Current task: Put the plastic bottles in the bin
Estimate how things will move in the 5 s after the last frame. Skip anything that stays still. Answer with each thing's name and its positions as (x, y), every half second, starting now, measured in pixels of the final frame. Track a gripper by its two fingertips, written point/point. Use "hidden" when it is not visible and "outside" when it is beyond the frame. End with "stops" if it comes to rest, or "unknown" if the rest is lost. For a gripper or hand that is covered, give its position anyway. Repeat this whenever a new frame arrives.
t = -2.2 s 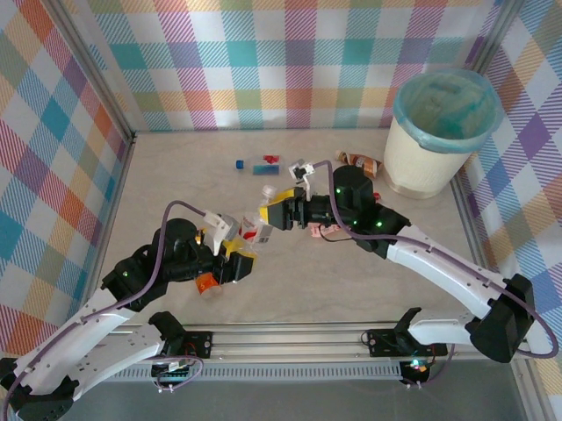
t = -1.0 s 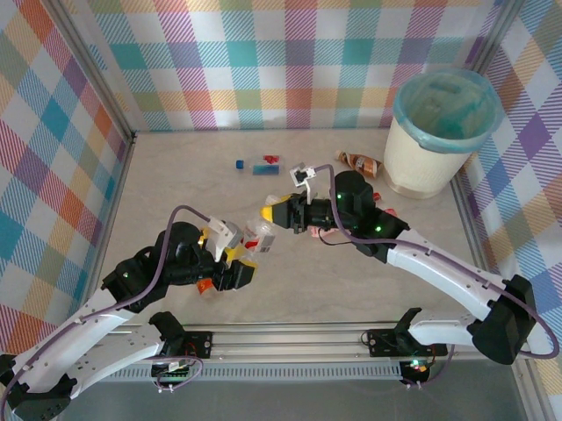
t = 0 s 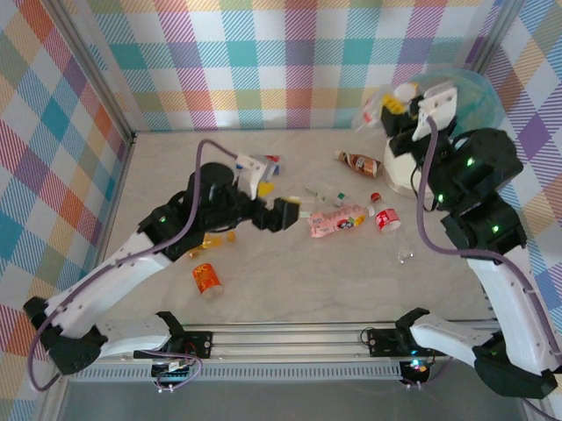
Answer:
clear bottle with white cap and red-white label: (380, 108) (423, 102) hidden hidden hidden hidden (455, 118) stops
orange-label bottle with gold cap: (205, 275) (205, 275) (205, 275) (205, 275) (205, 275) (205, 275) (205, 275) (205, 275) (205, 275) hidden (204, 261)
robot's left gripper: (275, 188)/(300, 204) (339, 171)/(366, 187) (343, 174)/(371, 189) (348, 173)/(376, 187) (348, 176)/(376, 190) (327, 183)/(357, 196) (263, 203)/(296, 214) (185, 260)/(218, 251) (182, 281)/(213, 266) (205, 287)/(222, 278) (206, 278)/(220, 269)
robot's right gripper: (386, 94)/(401, 88) (433, 70)/(446, 67) (434, 80)/(459, 77) (437, 83)/(460, 81) (426, 100)/(448, 100) (399, 129)/(420, 132) (337, 187)/(353, 185) (283, 222)/(299, 218) (282, 227)/(301, 223) stops

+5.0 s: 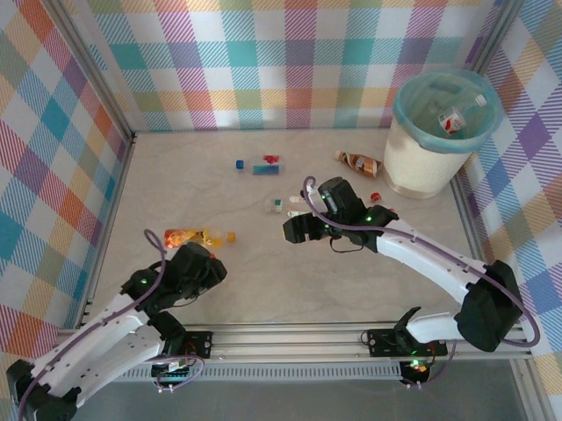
orange-label bottle with gold cap: (204, 261) (243, 202) (310, 193) (328, 213) (324, 209) (321, 207) (378, 157) (434, 110) (442, 117) (438, 114) hidden
robot's left gripper: (205, 279)/(220, 270) (221, 224)/(237, 221) (300, 210)/(313, 226) (317, 219)/(327, 237) (314, 216)/(325, 234) (311, 214)/(323, 232) (292, 197)/(316, 225) (280, 198)/(306, 224) (273, 201)/(301, 224) (270, 199)/(299, 221) (266, 199)/(297, 219)
robot's right gripper: (285, 230)/(304, 224) (289, 213)/(305, 196) (320, 233)/(333, 192) (333, 202)/(356, 169) (321, 191)/(336, 179) (322, 187)/(331, 179) (351, 134)/(365, 126) (435, 81)/(453, 78) (440, 89)/(461, 87) (438, 80)/(460, 78) (435, 79)/(461, 77)

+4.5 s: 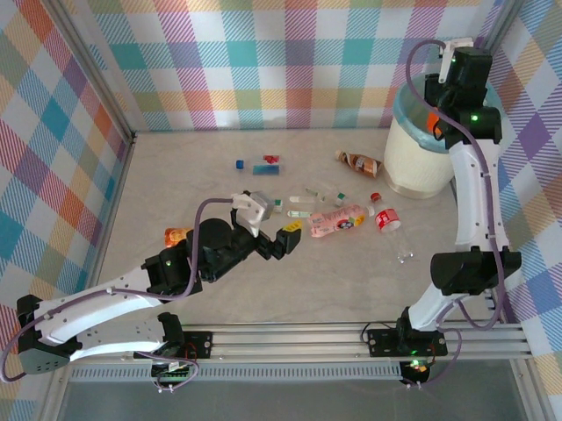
robot's left gripper: (270, 199)/(299, 221) (266, 199)/(297, 219) (256, 201)/(290, 218) (196, 211)/(233, 210) (153, 228)/(184, 212) (176, 249)/(193, 221) (186, 258)/(195, 228) (189, 258)/(198, 236) (160, 206)/(176, 185) (182, 247)/(196, 218) (197, 251)/(209, 223)
robot's right gripper: (437, 80)/(460, 78) (435, 79)/(461, 77) (372, 95)/(396, 89) (297, 187)/(315, 181) (287, 220)/(304, 213) (296, 230)/(314, 223) (298, 228)/(316, 221) (298, 230)/(316, 223) (299, 227)/(318, 219) (299, 222)/(318, 213) (299, 227)/(317, 219)

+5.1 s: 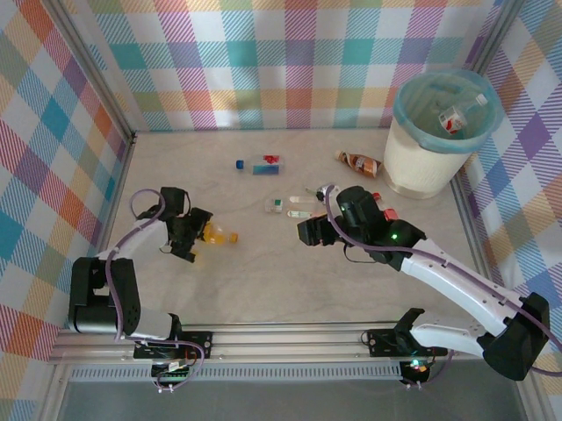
yellow-orange juice bottle: (203, 232) (193, 232) (186, 196) (205, 187) (245, 206) (277, 223) (280, 228) (297, 211) (335, 164) (432, 77) hidden
robot's left gripper: (197, 251)/(209, 223) (201, 247)/(209, 232) (181, 199)/(196, 188) (220, 194)/(238, 202) (260, 216)/(273, 228) (274, 227)/(284, 239) (279, 234)/(287, 248) (276, 228)/(288, 251) (238, 207)/(261, 235) (246, 212)/(272, 234) (240, 214)/(267, 235)
robot's right gripper: (299, 227)/(317, 220) (303, 233)/(322, 226) (308, 226)/(328, 217) (308, 212)/(325, 195) (290, 213)/(304, 196) (278, 221)/(289, 202) (276, 225)/(284, 203) (281, 223)/(286, 206) (319, 171)/(336, 154) (424, 71)/(455, 64) (409, 79)/(434, 76)

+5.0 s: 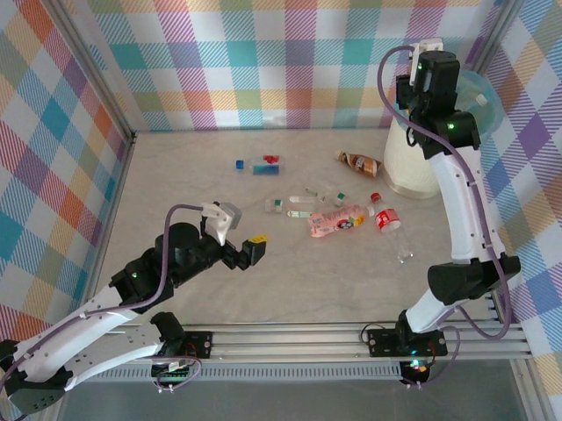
clear bottle with white cap and red-white label: (455, 118) (454, 118) (453, 118) (449, 121) (444, 124) stops
white bin with blue liner: (438, 133) (437, 133) (437, 133) (431, 138) (425, 142) stops
brown coffee bottle: (359, 163) (359, 163) (359, 163) (355, 166) (343, 173) (338, 175) stops
robot's right gripper: (410, 79)/(434, 76) (408, 72)/(432, 70) (398, 79)/(420, 74) (396, 93)/(418, 90) (395, 109)/(415, 109) (396, 112)/(419, 115) (393, 122)/(421, 127) (405, 108)/(431, 114) (391, 113)/(407, 117) (398, 124)/(413, 129) (396, 110)/(422, 119)

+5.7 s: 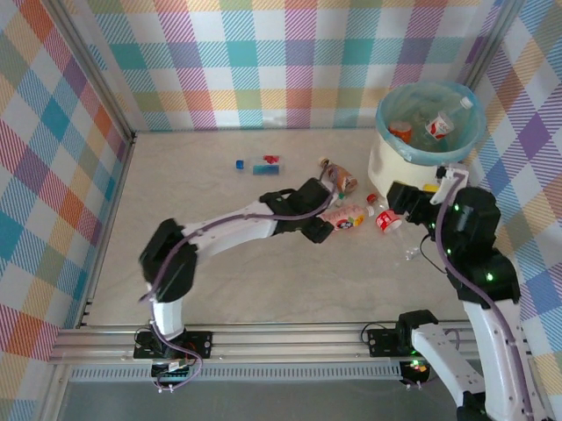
pink bottle with white cap: (340, 220) (339, 220) (333, 217) (326, 210) (323, 195) (329, 210) (332, 211) (365, 163) hidden hidden hidden
robot's left gripper: (304, 210)/(324, 228) (316, 224)/(330, 242) (316, 230)/(327, 243) (306, 225)/(317, 237) (301, 219)/(312, 235) (307, 233)/(315, 250) (308, 237)/(315, 255) (282, 213)/(299, 244) (274, 212)/(294, 242) (276, 213)/(296, 243) (280, 215)/(300, 244)
robot's right gripper: (395, 182)/(423, 186) (404, 187)/(435, 188) (402, 188)/(433, 189) (400, 187)/(430, 188) (363, 182)/(382, 172) (356, 177)/(367, 169) (354, 177)/(358, 173) (394, 131)/(403, 127) (427, 86)/(441, 84) (430, 84)/(444, 82) (415, 133)/(426, 132)

